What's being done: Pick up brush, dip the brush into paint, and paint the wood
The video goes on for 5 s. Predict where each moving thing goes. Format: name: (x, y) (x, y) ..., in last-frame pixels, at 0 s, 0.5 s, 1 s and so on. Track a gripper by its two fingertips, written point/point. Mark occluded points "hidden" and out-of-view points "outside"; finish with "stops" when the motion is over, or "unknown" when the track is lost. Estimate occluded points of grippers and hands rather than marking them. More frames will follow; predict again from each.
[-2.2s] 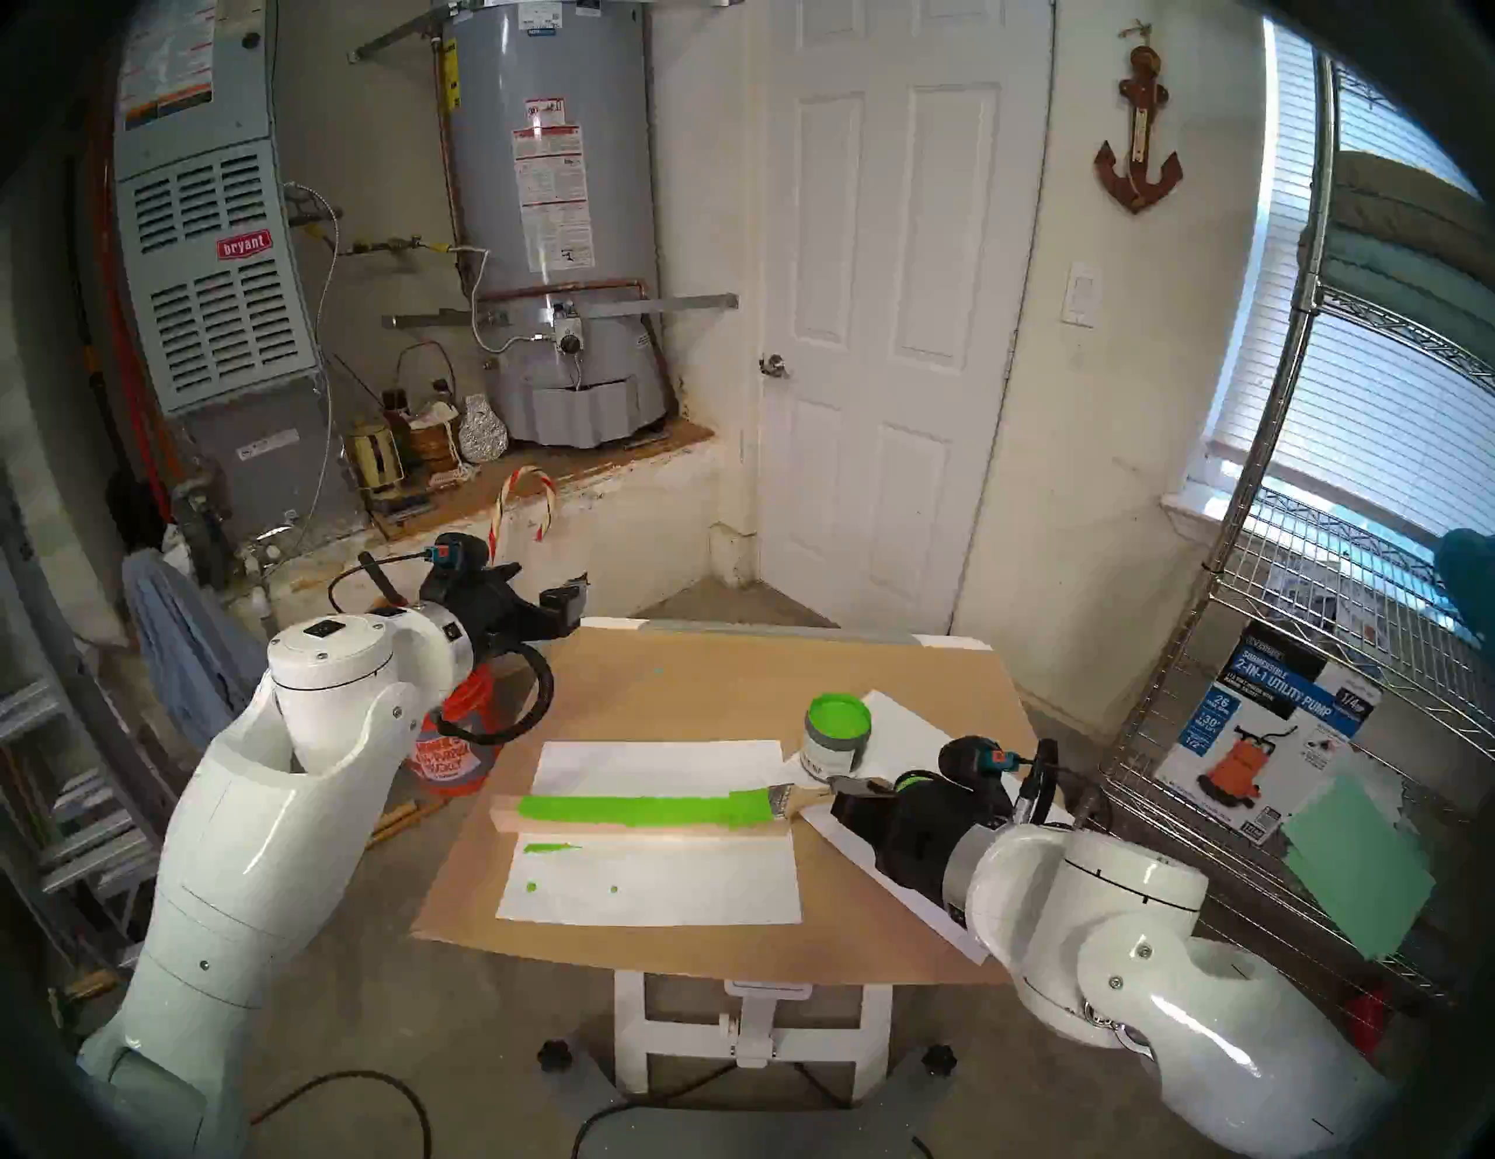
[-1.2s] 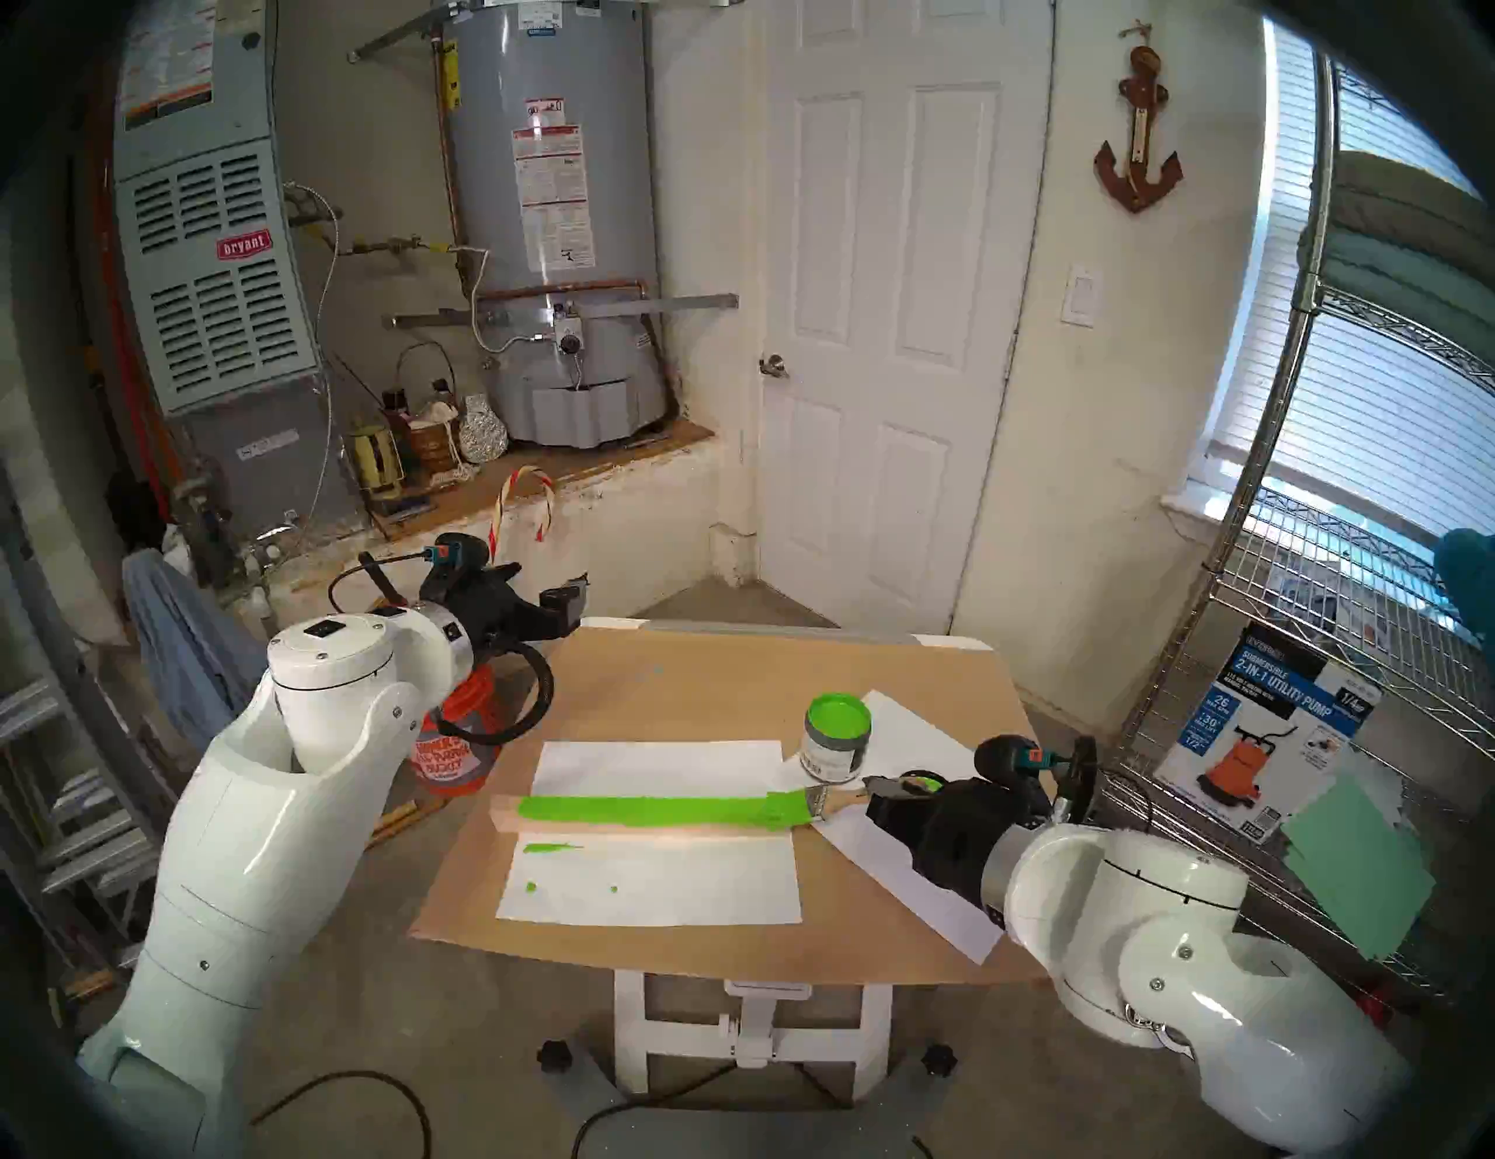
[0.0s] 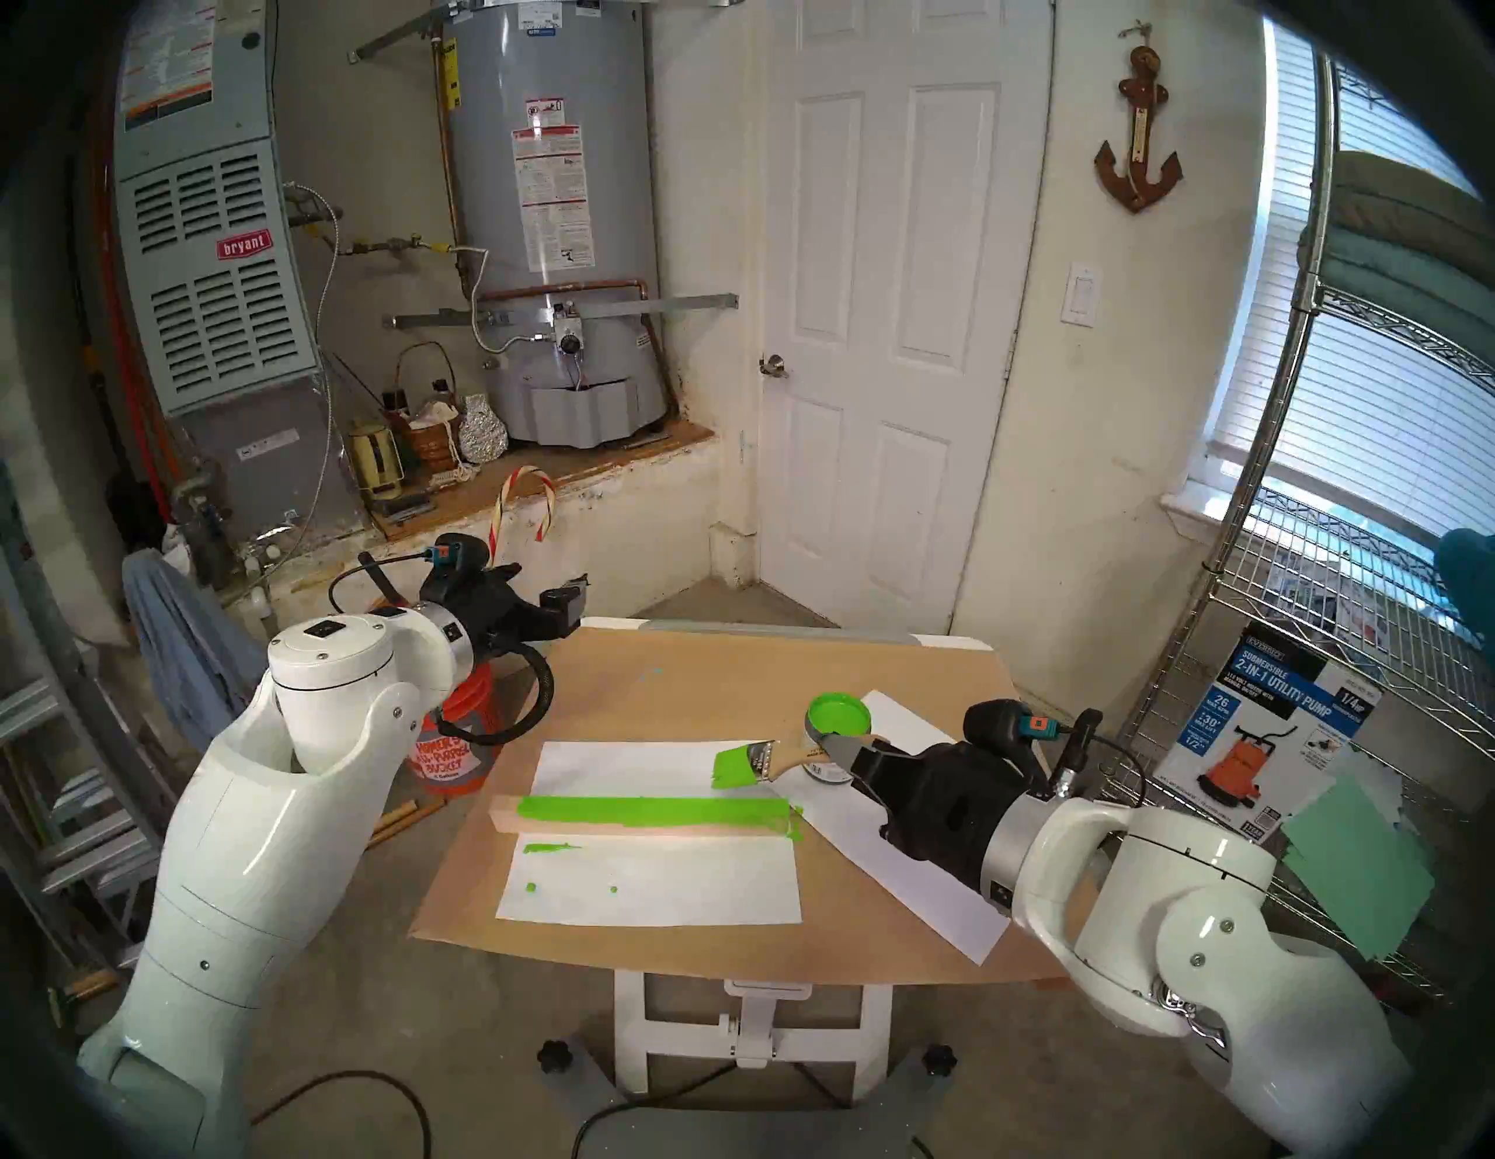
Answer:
wooden-handled paintbrush: (787, 759) (702, 781) (646, 778) (605, 772) (592, 779) (580, 785) (577, 790) (580, 794) (583, 798) (607, 799) (647, 801)
robot's right gripper: (824, 743)/(822, 742) (739, 766)/(737, 765) (670, 773)/(668, 772) (638, 753)/(635, 752) (608, 754)/(606, 753) (603, 766)/(601, 765) (603, 772)/(601, 771) (605, 777)/(603, 776) (618, 782)/(616, 781) (642, 782)/(639, 780) (682, 786)/(680, 784)

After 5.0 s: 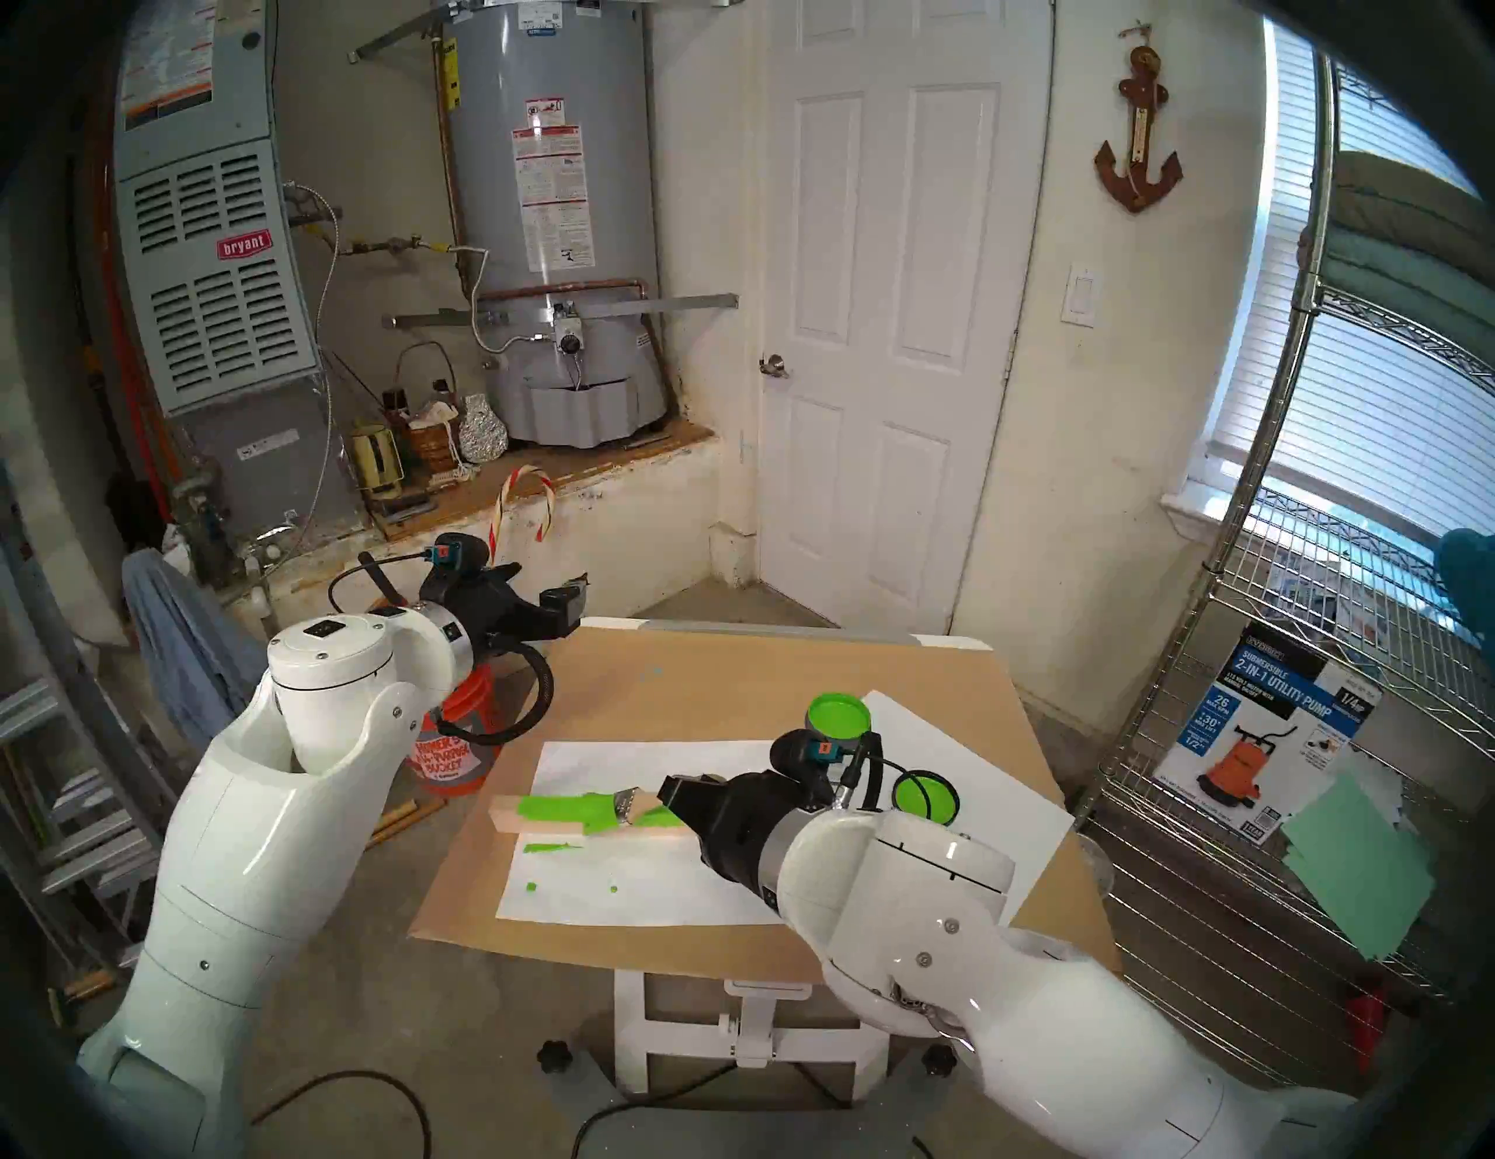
wooden-handled paintbrush: (647, 801) (689, 804) (728, 804) (769, 804) (806, 805) (832, 805) (811, 787) (815, 699) (930, 671) (993, 733) (1042, 790)
robot's right gripper: (682, 786)/(680, 784) (723, 785)/(721, 784) (766, 786)/(764, 785) (807, 788)/(805, 787) (848, 789)/(846, 788) (872, 792)/(870, 791) (848, 771)/(846, 770) (869, 688)/(867, 687) (982, 668)/(980, 666) (1069, 724)/(1068, 722) (1082, 785)/(1081, 783)

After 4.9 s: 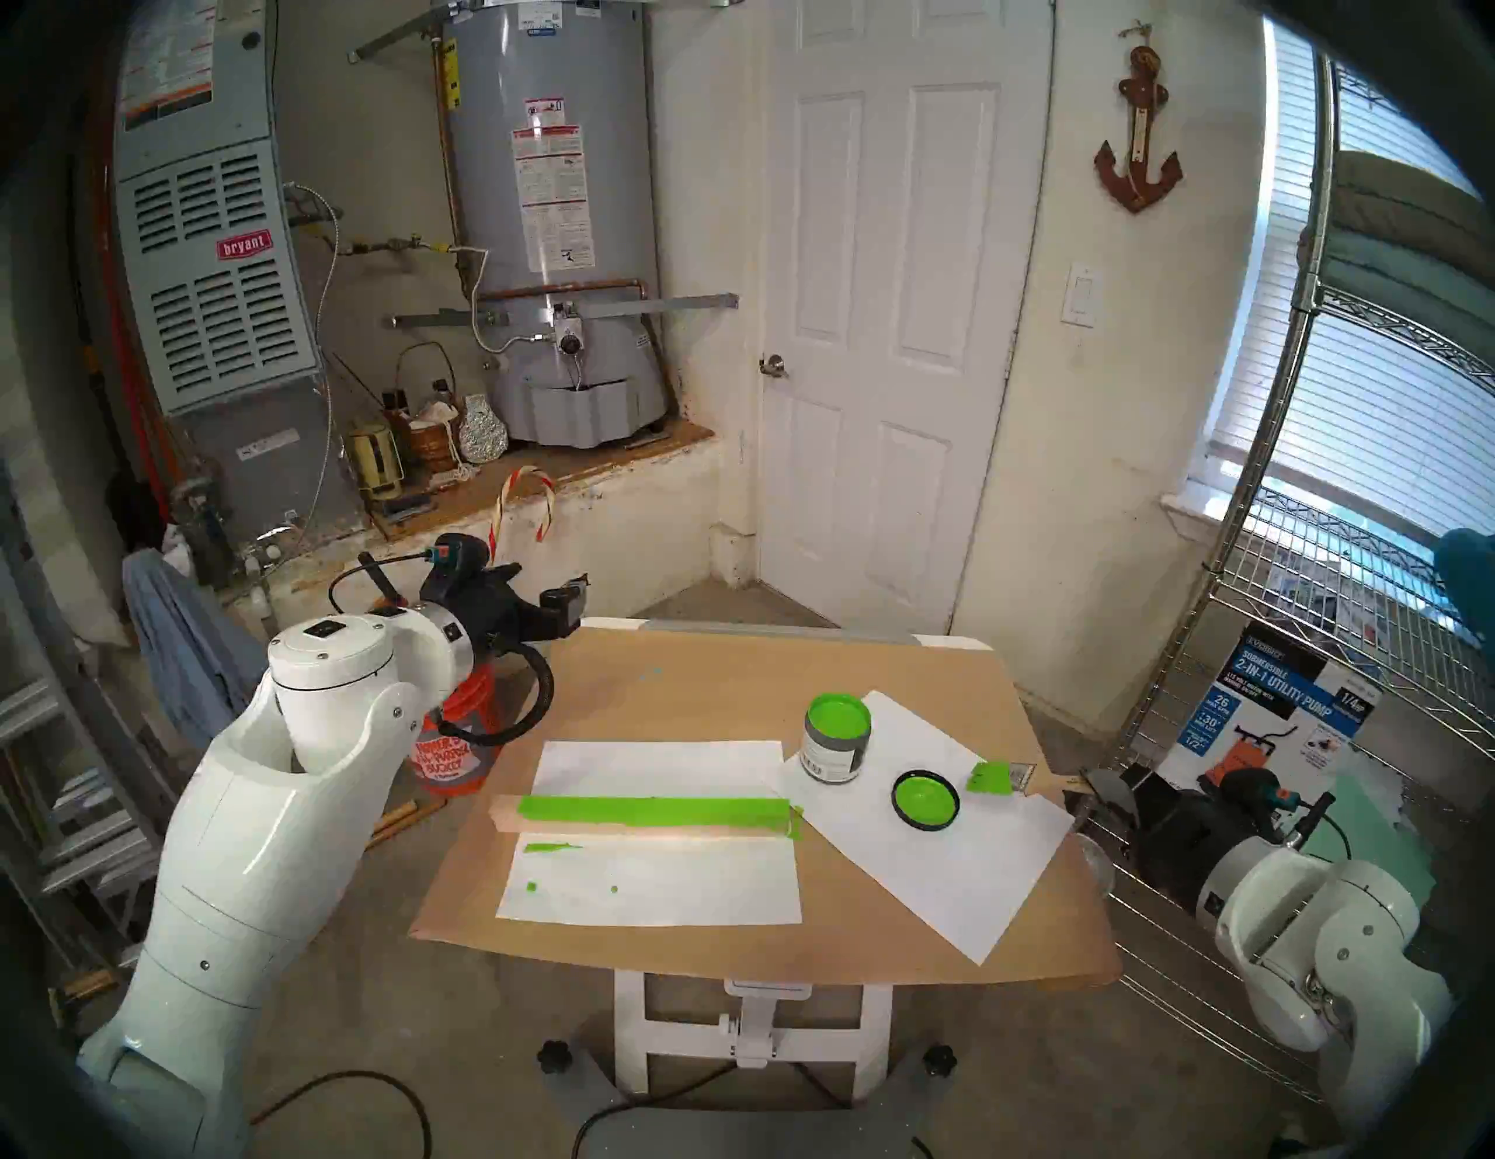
wooden-handled paintbrush: (1044, 783) (1021, 794) (995, 799) (991, 795) (987, 791) (983, 790) (978, 790) (979, 790) (987, 794) stops
robot's right gripper: (1085, 777)/(1084, 775) (1047, 807)/(1046, 806) (1039, 794)/(1038, 792) (1031, 789)/(1030, 787) (1026, 781)/(1024, 780) (1020, 782)/(1018, 780) (1013, 780)/(1012, 778) (1014, 781)/(1012, 780) (1026, 789)/(1015, 777) (1029, 815)/(992, 774) (1038, 820)/(995, 774)

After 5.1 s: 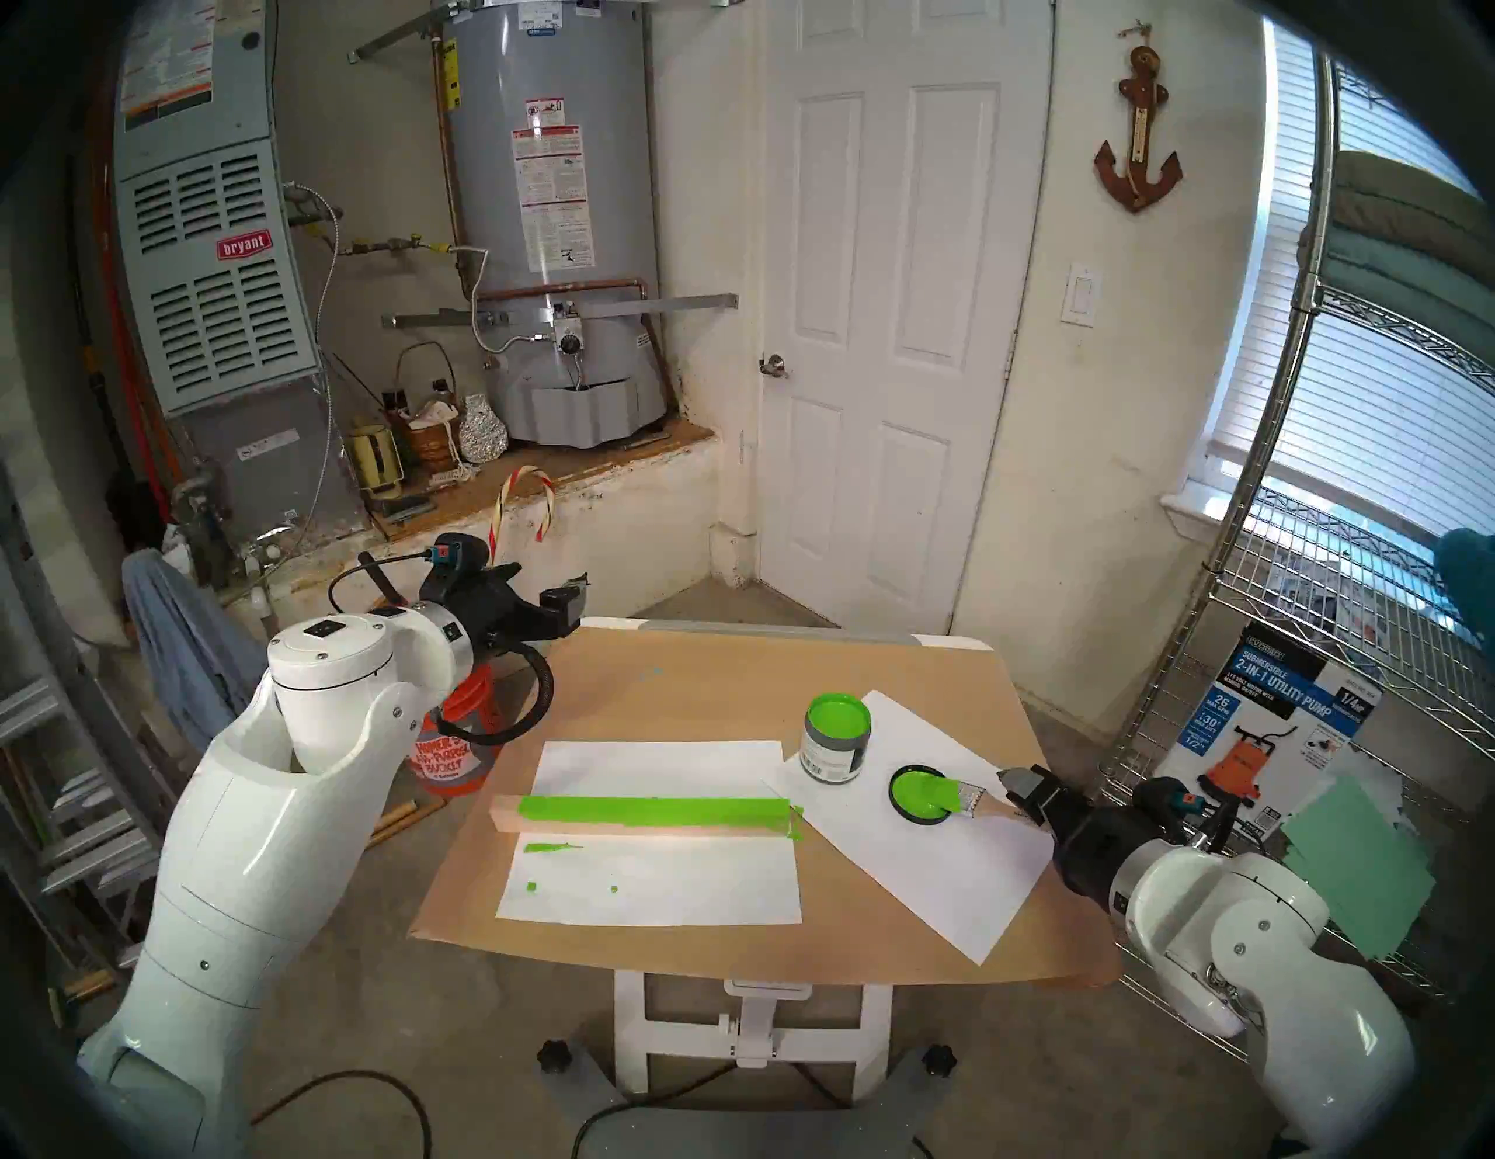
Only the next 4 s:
robot's right gripper: (1043, 820)/(1000, 774) (1064, 830)/(1022, 784) (1077, 839)/(1034, 793) (1101, 828)/(1057, 782) (1131, 759)/(1075, 726) (1068, 673)/(998, 661) (1029, 607)/(955, 616) (1008, 558)/(933, 573) (985, 539)/(911, 554)

